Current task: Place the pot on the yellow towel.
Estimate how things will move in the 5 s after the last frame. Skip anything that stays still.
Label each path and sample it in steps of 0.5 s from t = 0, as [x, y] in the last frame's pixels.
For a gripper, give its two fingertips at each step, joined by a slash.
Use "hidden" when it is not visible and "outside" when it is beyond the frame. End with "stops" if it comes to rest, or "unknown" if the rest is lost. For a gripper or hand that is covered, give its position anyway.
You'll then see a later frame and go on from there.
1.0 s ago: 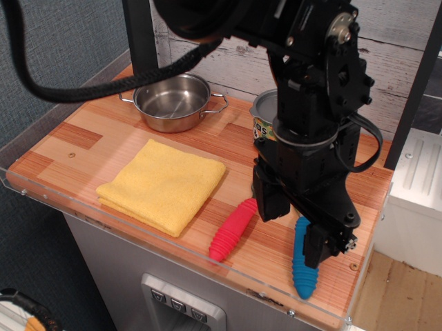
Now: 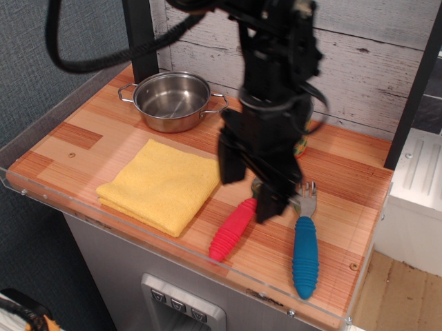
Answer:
small steel pot: [173, 102] [173, 102] [173, 102] [173, 102] [173, 102] [173, 102] [168, 101] [164, 108] [160, 130] [155, 151] [157, 161]
black robot gripper: [233, 181]/[269, 219] [201, 142]/[226, 177] [178, 115]/[199, 146] [175, 104]/[194, 133] [178, 110]/[194, 136] [182, 122]/[191, 136] [177, 117]/[183, 128] [174, 126]/[181, 137] [175, 152]/[182, 165] [170, 176]/[176, 189] [170, 186]/[175, 199]

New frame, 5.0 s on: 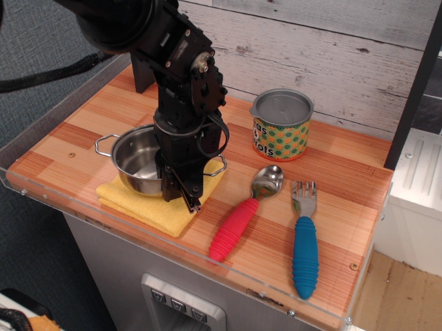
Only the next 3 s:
small steel pot: [157, 161] [155, 165] [154, 170] stops
black robot gripper: [170, 186]/[175, 199] [167, 191]/[172, 204] [164, 197]/[170, 210] [160, 175]/[179, 199] [164, 144]/[193, 176] [154, 132]/[190, 155] [147, 121]/[187, 139]

